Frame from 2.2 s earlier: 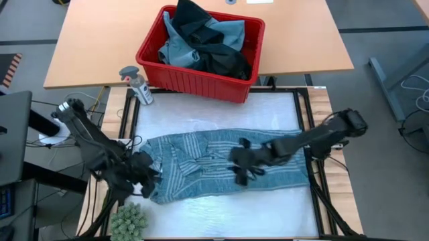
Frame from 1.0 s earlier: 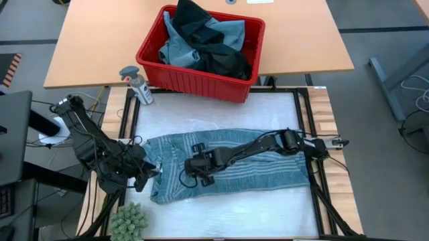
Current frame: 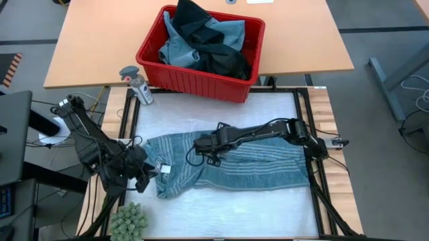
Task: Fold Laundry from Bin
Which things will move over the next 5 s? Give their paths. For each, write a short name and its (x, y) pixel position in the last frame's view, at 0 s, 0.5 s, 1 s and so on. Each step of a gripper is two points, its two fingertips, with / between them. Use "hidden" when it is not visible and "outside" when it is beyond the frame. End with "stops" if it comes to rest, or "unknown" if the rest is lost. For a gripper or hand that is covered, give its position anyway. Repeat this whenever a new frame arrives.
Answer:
robot's left gripper: (155, 169)/(158, 174) (146, 177)/(145, 184) (134, 158)/(131, 165) (133, 165)/(134, 172) (152, 183)/(153, 190) (162, 183)/(161, 190) (165, 184)/(164, 190) (164, 183)/(163, 189) (163, 187)/(163, 187) (154, 179)/(154, 179) (143, 186)/(143, 186)
robot's right gripper: (217, 145)/(217, 143) (201, 152)/(201, 141) (168, 174)/(168, 163) (175, 187)/(174, 177) (209, 157)/(206, 147) (223, 147)/(220, 137) (229, 151)/(226, 141) (230, 156)/(227, 145) (229, 156)/(227, 146) (228, 151)/(227, 147) (231, 154)/(231, 153)

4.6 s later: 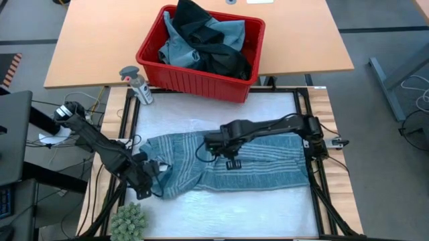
robot's left gripper: (152, 180)/(152, 180) (143, 186)/(143, 186) (139, 186)/(141, 190) (167, 167)/(170, 171) (162, 168)/(165, 172) (156, 170)/(159, 173) (148, 167)/(152, 170) (142, 165)/(146, 168) (141, 164)/(145, 167) (138, 162)/(141, 163) (145, 164)/(145, 164)
robot's right gripper: (228, 152)/(227, 150) (231, 154)/(231, 153) (230, 156)/(229, 155) (229, 156)/(229, 155) (229, 156)/(229, 155) (232, 156)/(232, 155) (234, 156)/(234, 155) (233, 155)/(233, 155) (233, 154)/(233, 153) (233, 154)/(233, 153) (233, 145)/(233, 144)

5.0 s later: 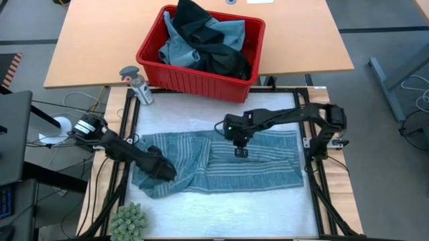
robot's left gripper: (145, 164)/(145, 164) (157, 151)/(157, 151) (153, 145)/(153, 145) (162, 143)/(162, 143) (170, 171)/(170, 171) (158, 164)/(160, 168) (165, 155)/(169, 158) (168, 154)/(172, 158) (170, 158)/(173, 161) (176, 157)/(176, 157) (169, 144)/(169, 144)
robot's right gripper: (233, 145)/(233, 144) (236, 139)/(236, 138) (250, 145)/(250, 145) (246, 140)/(246, 140) (233, 143)/(232, 140) (221, 149)/(220, 139) (236, 135)/(234, 126) (237, 124)/(237, 116) (237, 125)/(237, 116) (237, 124)/(237, 117) (239, 126)/(239, 120)

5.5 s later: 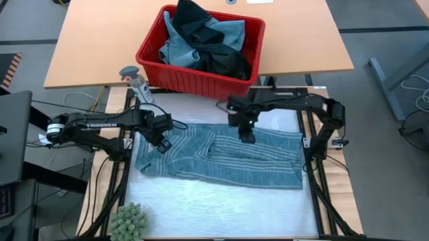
robot's left gripper: (160, 141)/(160, 141) (161, 142)/(161, 142) (159, 144)/(159, 144) (152, 143)/(152, 143) (154, 147)/(154, 147) (153, 171)/(156, 177) (152, 171)/(155, 176) (150, 177)/(151, 177) (152, 174)/(152, 175) (152, 167)/(155, 171) (152, 164)/(158, 169)
robot's right gripper: (239, 140)/(238, 135) (238, 163)/(237, 161) (245, 173)/(245, 173) (253, 172)/(253, 172) (253, 172)/(253, 172) (252, 172)/(252, 171) stops

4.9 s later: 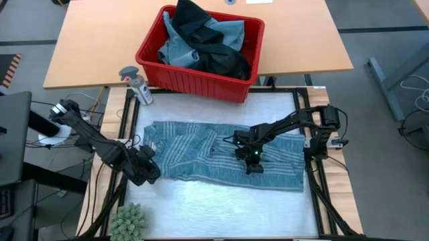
robot's left gripper: (153, 164)/(158, 169) (155, 168)/(160, 173) (155, 172)/(155, 172) (148, 165)/(148, 165) (148, 166)/(148, 167) (147, 158)/(149, 160) (146, 161)/(146, 161) (139, 165)/(139, 165) (142, 161)/(142, 161) (162, 150)/(162, 150) (163, 166)/(163, 166)

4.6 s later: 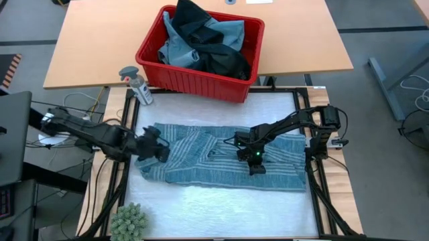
robot's left gripper: (170, 151)/(170, 151) (162, 169)/(162, 169) (154, 177)/(154, 177) (153, 179)/(153, 179) (156, 171)/(156, 171) (159, 163)/(159, 163) (160, 160)/(160, 160) (161, 158)/(161, 158) (162, 155)/(162, 155) stops
robot's right gripper: (254, 175)/(254, 174) (253, 175)/(253, 175) (253, 175)/(253, 175) (253, 175)/(253, 174) (252, 175)/(252, 174) (240, 152)/(240, 151) (213, 137)/(214, 132) (209, 143)/(211, 137) (212, 139)/(213, 139) (204, 145)/(204, 145) (202, 165)/(202, 165)

